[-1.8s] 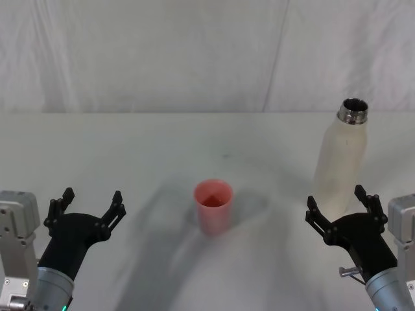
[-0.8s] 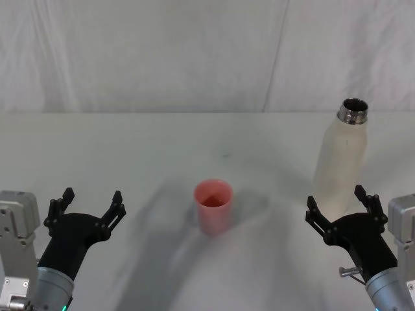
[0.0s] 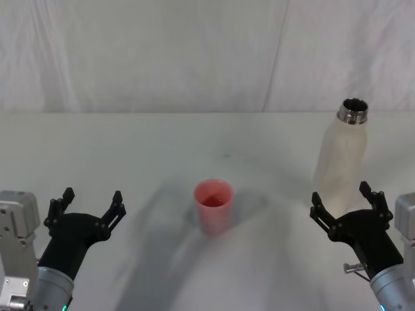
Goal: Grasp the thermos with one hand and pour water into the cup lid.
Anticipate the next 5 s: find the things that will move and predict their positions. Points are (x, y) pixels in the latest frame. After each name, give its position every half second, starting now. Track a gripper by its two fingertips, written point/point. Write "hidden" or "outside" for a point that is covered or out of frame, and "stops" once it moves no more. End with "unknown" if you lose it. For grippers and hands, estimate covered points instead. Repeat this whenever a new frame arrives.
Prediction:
robot's right gripper: (316, 194)/(360, 185) (324, 187)/(369, 182) (325, 182)/(368, 178) (325, 180)/(367, 176) (322, 177)/(363, 172) (319, 171)/(359, 166) (318, 168)/(357, 164) (316, 164)/(355, 158) (316, 161)/(355, 156) (317, 161)/(354, 156) (317, 157)/(355, 150)

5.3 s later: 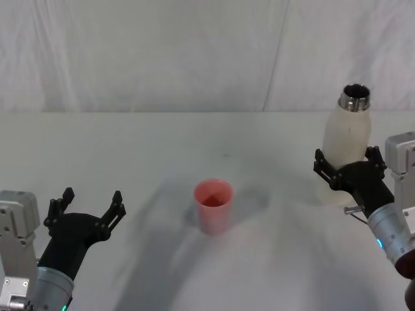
cream thermos with steel neck: (344, 147) (344, 133) (340, 122) (334, 113) (320, 114) (308, 121) (297, 132) (285, 147) (276, 157) (273, 162) (274, 164)
robot's right gripper: (318, 150)/(357, 141) (318, 138)/(357, 126) (314, 128)/(354, 112) (310, 122)/(350, 103) (293, 126)/(332, 101) (285, 133)/(319, 104) (277, 146)/(306, 113) (268, 161)/(291, 126) (263, 171)/(282, 136) (263, 177)/(277, 141) (265, 177)/(276, 142)

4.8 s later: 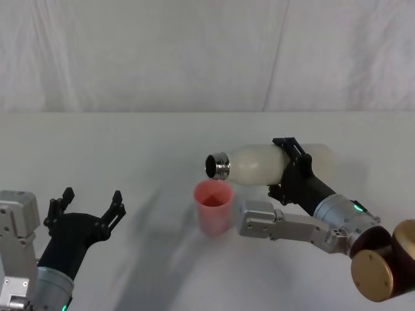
cream thermos with steel neck: (272, 165) (278, 163) (282, 162) (284, 162) (283, 161) (283, 161) (284, 159) (286, 157) stops
robot's right gripper: (264, 178)/(275, 142) (270, 175)/(280, 140) (276, 175)/(284, 140) (278, 174)/(284, 140) (277, 174)/(282, 139) (278, 174)/(281, 140) (279, 172)/(283, 138) (282, 169)/(286, 135) stops

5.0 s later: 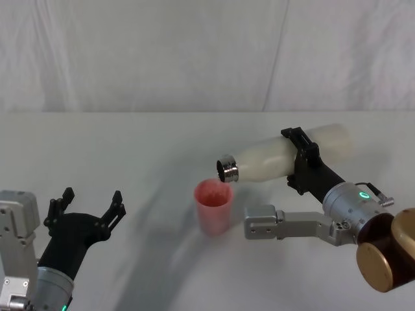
cream thermos with steel neck: (287, 155) (287, 155) (288, 156) (288, 155) (286, 151) (288, 137) (300, 128) (316, 126) (333, 124) (346, 125) (344, 138)
robot's right gripper: (281, 168)/(284, 133) (282, 168)/(285, 133) (282, 169)/(285, 135) (283, 168)/(287, 133) (275, 166)/(290, 130) (273, 153)/(299, 118) (281, 144)/(314, 114) (299, 135)/(337, 110) (314, 130)/(355, 109) (319, 135)/(360, 120) (319, 143)/(359, 132)

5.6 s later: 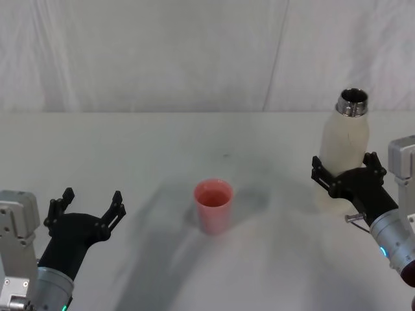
cream thermos with steel neck: (342, 153) (341, 156) (339, 158) (339, 159) (341, 161) stops
robot's right gripper: (315, 158)/(354, 149) (314, 160)/(353, 152) (313, 160)/(351, 152) (314, 162)/(351, 153) (316, 163)/(353, 156) (317, 164)/(354, 156) (316, 164)/(355, 156) (317, 163)/(356, 156) (318, 165)/(357, 158) (322, 167)/(361, 160) (325, 171)/(365, 165)

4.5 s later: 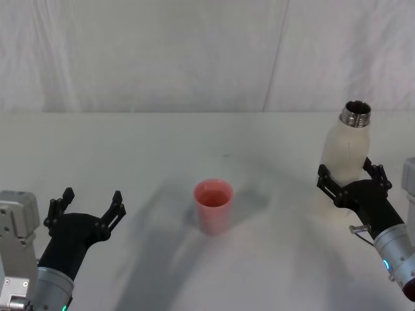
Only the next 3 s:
robot's right gripper: (322, 167)/(361, 160) (325, 171)/(365, 165) (328, 180)/(369, 173) (322, 199)/(363, 191) (303, 211)/(342, 201) (294, 211)/(333, 200) (294, 211)/(333, 200)

